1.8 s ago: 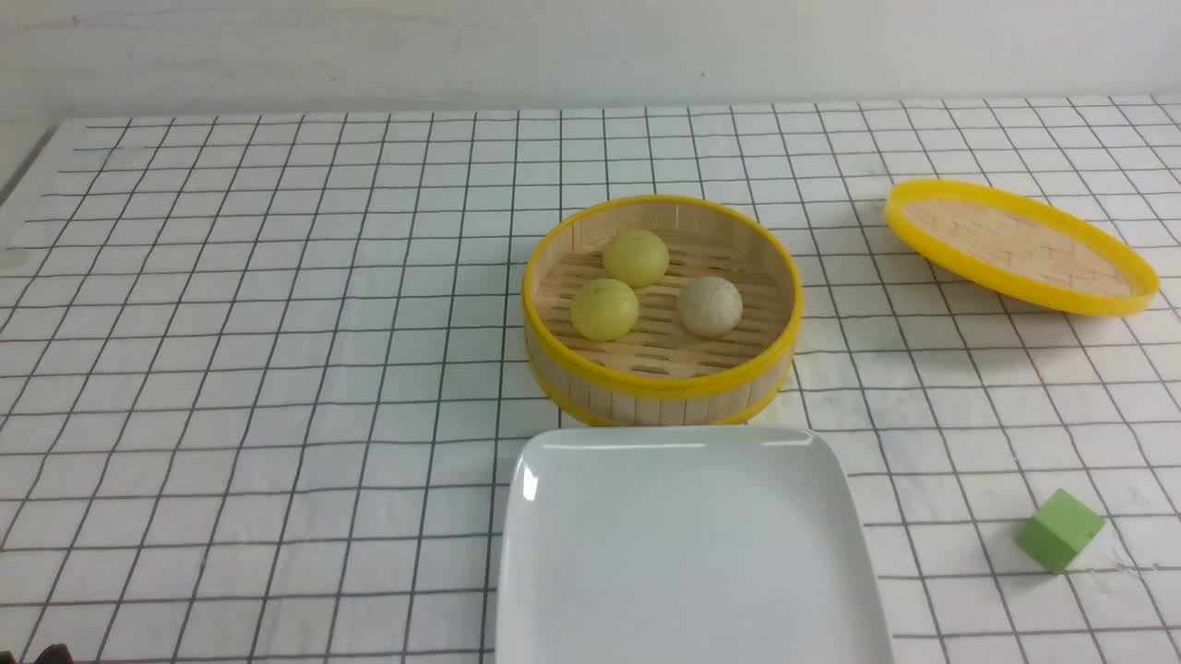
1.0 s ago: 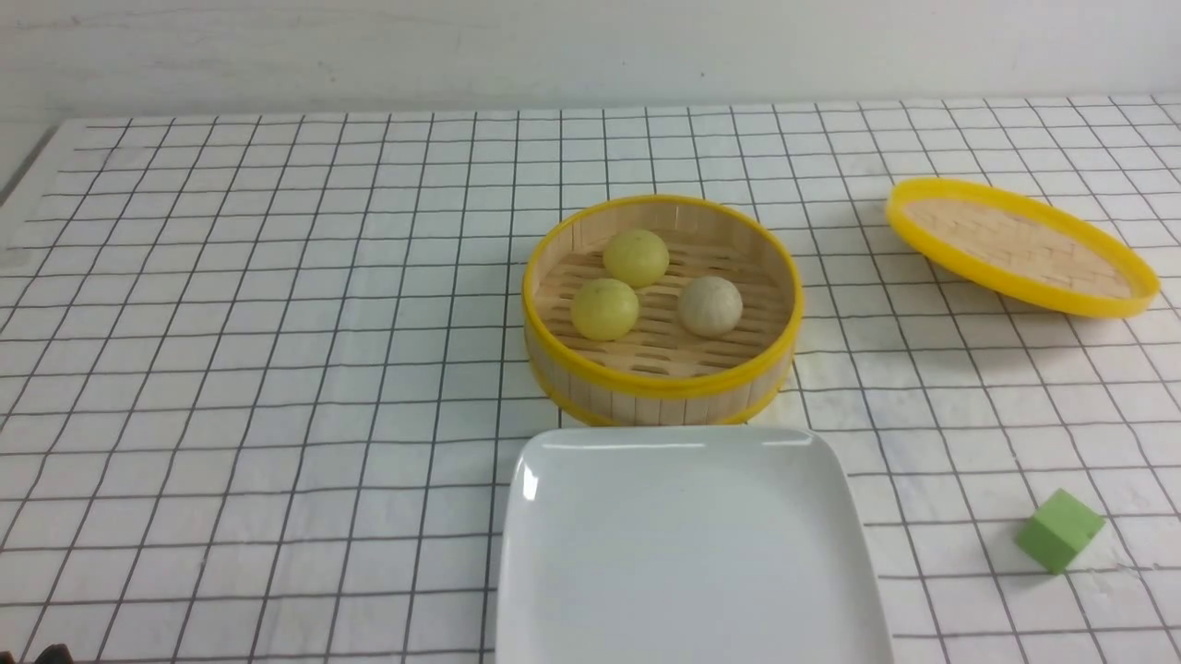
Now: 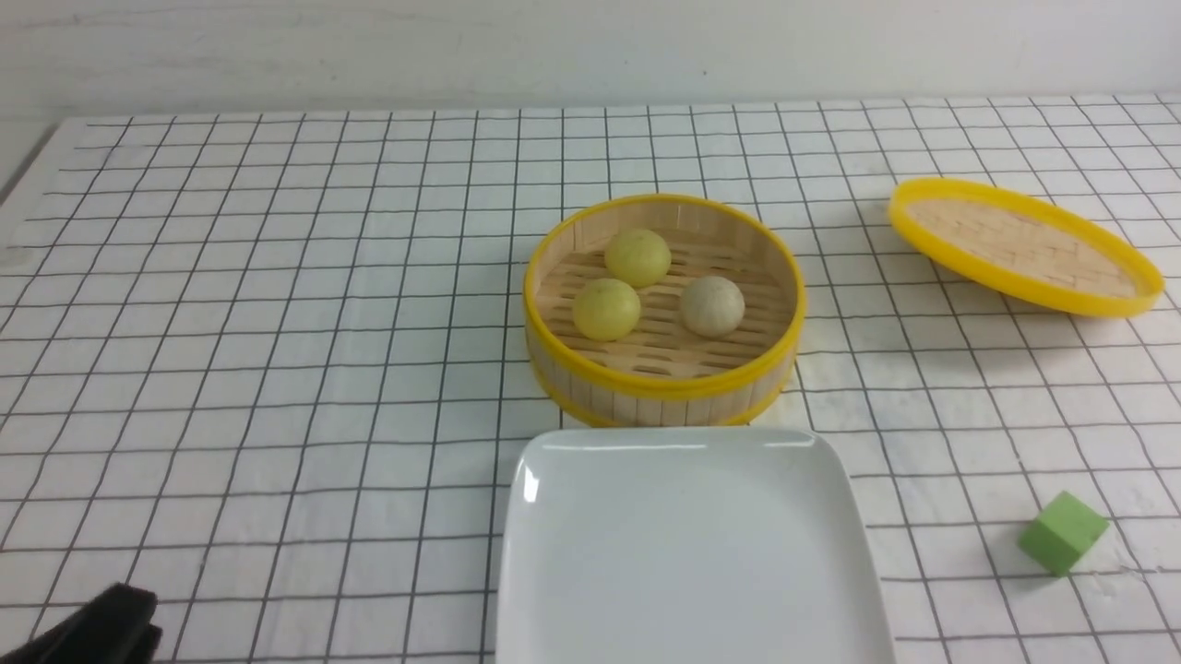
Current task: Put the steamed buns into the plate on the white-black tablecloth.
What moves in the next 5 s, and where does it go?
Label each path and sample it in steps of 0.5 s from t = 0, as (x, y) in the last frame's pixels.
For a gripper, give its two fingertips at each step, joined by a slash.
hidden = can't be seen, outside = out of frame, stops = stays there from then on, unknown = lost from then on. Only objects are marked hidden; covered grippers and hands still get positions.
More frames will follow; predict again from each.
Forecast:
beige steamed bun: (710, 306) (710, 306) (710, 306) (710, 308) (730, 253) (754, 390) (761, 509) stops
yellow steamed bun: (605, 308) (605, 308) (605, 308) (605, 308) (605, 308) (605, 308) (605, 308) (605, 308) (605, 308) (609, 303) (607, 243)
robot's left gripper: (141, 633)/(134, 603) (143, 639)/(144, 639) (195, 579)/(198, 578) (180, 582)/(194, 578) (178, 583)/(197, 577) (175, 585)/(198, 578) (167, 574)/(209, 561) (290, 487)/(290, 487) (527, 284)/(559, 282) (593, 293)/(650, 299) (612, 240)/(615, 240)
robot's right gripper: outside outside (802, 345)/(838, 335) (704, 304)/(743, 289) (733, 249)/(737, 248) (760, 488)/(768, 483) (767, 461)/(816, 430) (1162, 513)/(1162, 513) (1150, 578)/(1151, 578) stops

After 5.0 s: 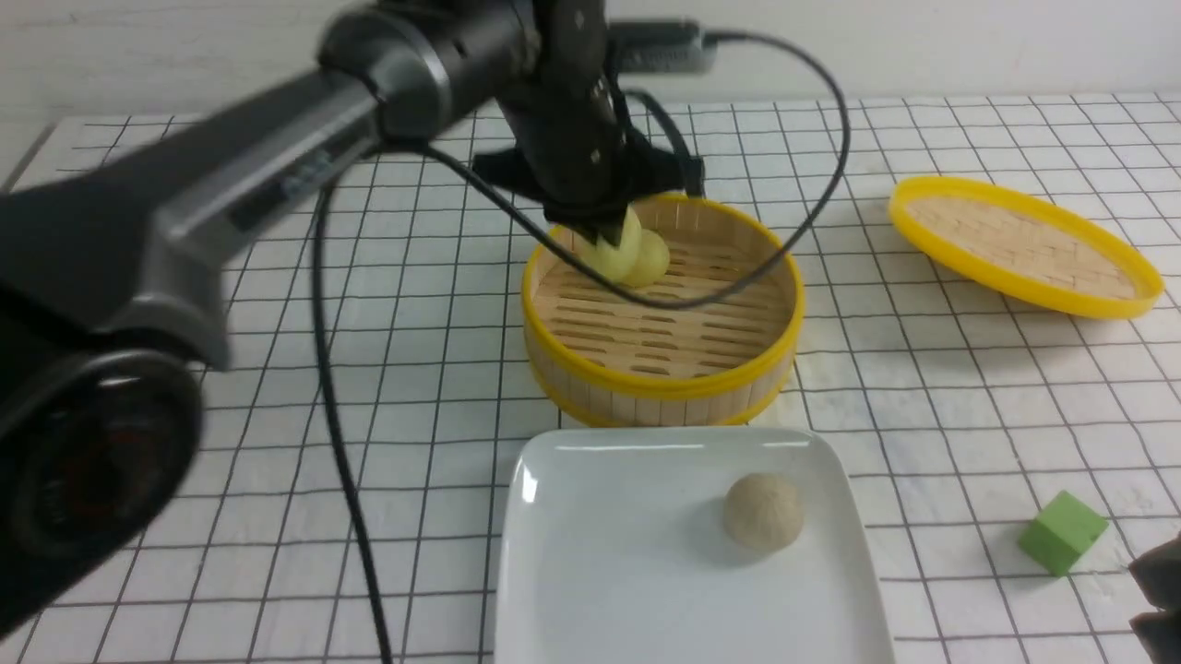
yellow steamed bun: (607, 243) (570, 432) (633, 518) (636, 520) (638, 522) (638, 522) (638, 522) hidden hidden hidden (638, 522)
yellow steamed bun: (637, 258) (637, 258) (637, 258) (637, 258) (637, 258) (637, 258) (662, 0) (693, 367) (716, 636) stops
robot's left gripper: (612, 240)/(615, 240) (557, 406)/(562, 407) (593, 477)/(660, 490) (628, 237)/(628, 237) (598, 232)/(651, 235) (624, 217)/(627, 217) outside (714, 645)/(717, 646) (727, 619)/(762, 633) (708, 506)/(781, 535) (697, 504)/(697, 505)
robot's right gripper: (1147, 580)/(1151, 577) (1150, 586)/(1155, 583) (1151, 588)/(1158, 585) (1147, 591)/(1157, 585) (1145, 590)/(1157, 584) (1140, 592)/(1154, 584) (1140, 594)/(1156, 586) (1160, 592)/(1178, 582) outside outside outside

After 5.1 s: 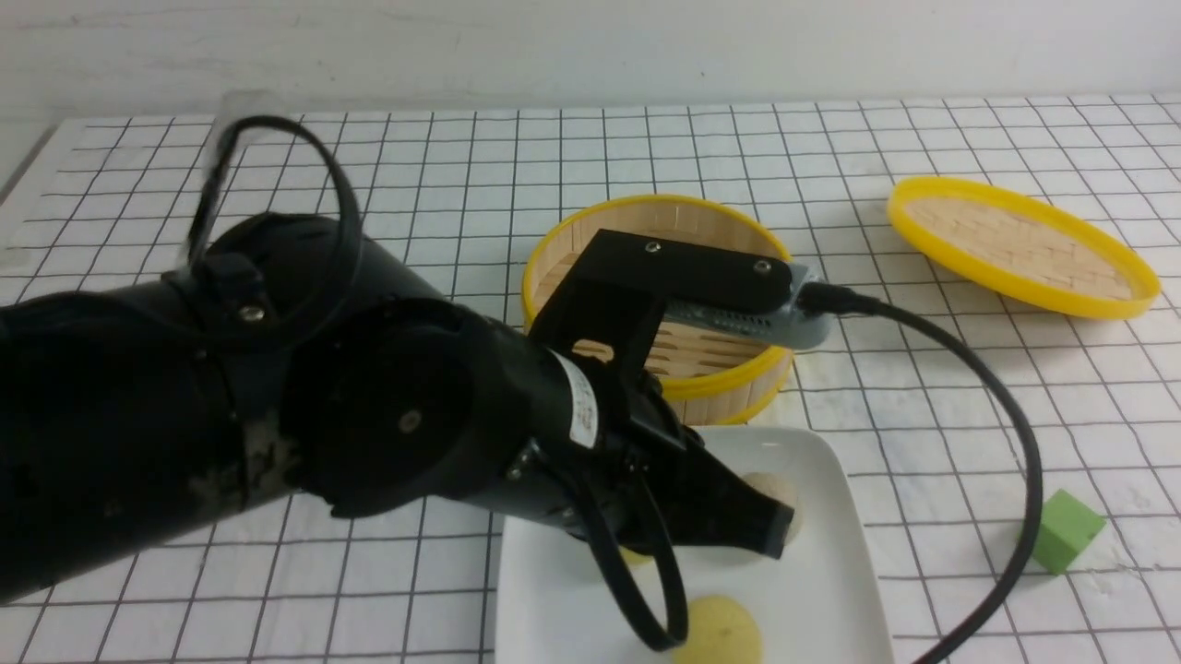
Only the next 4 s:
robot's left gripper: (696, 505)/(696, 505) (691, 502)/(691, 502) (692, 494)/(694, 494) (423, 292)/(424, 292) (191, 496)/(191, 496) (313, 567)/(315, 567) (167, 597)/(172, 598) outside outside

